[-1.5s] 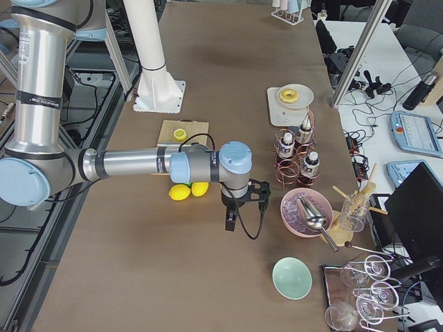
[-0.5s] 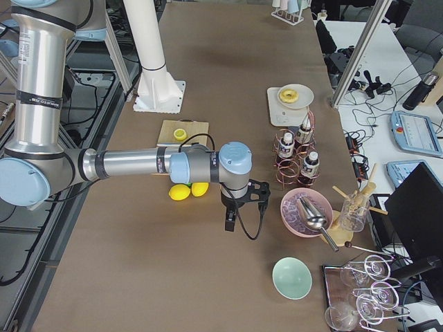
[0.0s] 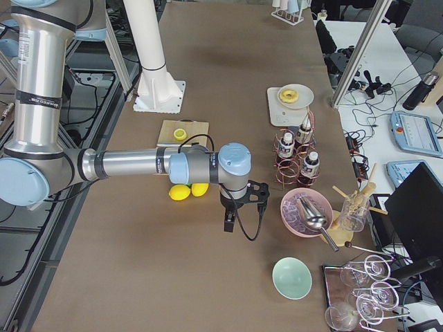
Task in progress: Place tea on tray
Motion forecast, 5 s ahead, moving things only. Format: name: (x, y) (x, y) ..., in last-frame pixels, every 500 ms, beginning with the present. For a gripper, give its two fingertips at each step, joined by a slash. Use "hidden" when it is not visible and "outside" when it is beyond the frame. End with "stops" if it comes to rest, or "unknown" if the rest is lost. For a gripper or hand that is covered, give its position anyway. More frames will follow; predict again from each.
robot's right gripper: (234, 205)/(230, 228) (234, 203)/(230, 226) (243, 183)/(243, 206) (258, 151)/(262, 172) (267, 129)/(271, 147) (274, 126)/(277, 142) (280, 129)/(285, 143) (283, 132)/(286, 143) (284, 132)/(287, 142) stops

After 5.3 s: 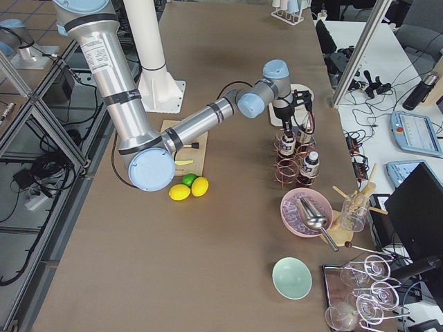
dark tea bottle with white cap: (287, 147) (290, 143) (291, 126) (291, 108) (288, 93) (276, 86) (260, 84) (244, 83) (243, 85) (242, 86) (241, 88)
robot's right gripper: (288, 131)/(290, 138) (294, 127)/(295, 133) (302, 113)/(302, 119) (303, 86)/(304, 92) (297, 70)/(297, 75) (277, 62)/(276, 67) (257, 62)/(257, 66) (247, 65)/(246, 69) (244, 68)/(243, 71) (243, 68)/(243, 72) (245, 62)/(244, 72)

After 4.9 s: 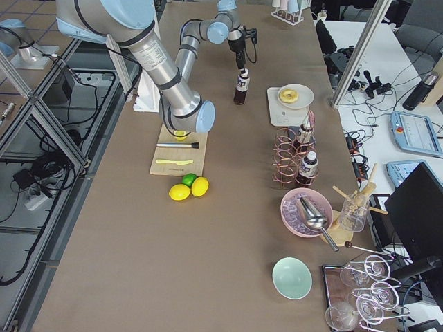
dark tea bottle with white cap: (242, 88) (241, 87) (240, 87) (240, 87) (240, 87) (240, 87) (240, 87) (240, 87) (241, 87) (243, 84) (250, 80)
robot's left gripper: outside outside (263, 5)/(260, 9) (256, 33)/(255, 39) (247, 53)/(247, 60) (242, 62)/(242, 70) (241, 66)/(242, 74) (240, 69)/(241, 76) (241, 72)/(241, 75) (243, 66)/(243, 69) (261, 61)/(262, 65)
robot's right gripper: (244, 63)/(244, 73) (258, 61)/(258, 73) (267, 88)/(270, 101) (269, 123)/(274, 138) (263, 153)/(270, 172) (263, 182)/(270, 202) (264, 191)/(271, 212) stops

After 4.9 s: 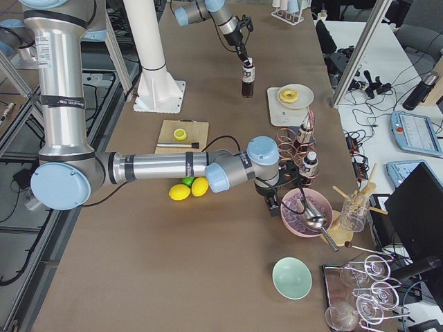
dark tea bottle with white cap: (248, 79) (269, 85) (290, 91) (296, 98) (293, 102) (291, 103) stops
robot's left gripper: (258, 61)/(259, 65) (285, 67)/(287, 71) (299, 72)/(301, 76) (300, 80)/(302, 84) (297, 84)/(299, 88) (295, 86)/(297, 90) (295, 83)/(297, 91) (296, 66)/(300, 76) (279, 45)/(279, 54) (268, 22)/(265, 32) outside
robot's right gripper: (265, 191)/(272, 212) (261, 194)/(266, 217) (251, 201)/(253, 225) (247, 206)/(249, 229) (247, 207)/(248, 230) (246, 207)/(248, 231) (247, 208)/(248, 231) (247, 208)/(249, 231) (244, 210)/(246, 233) (242, 212)/(242, 236) (240, 213)/(241, 236)

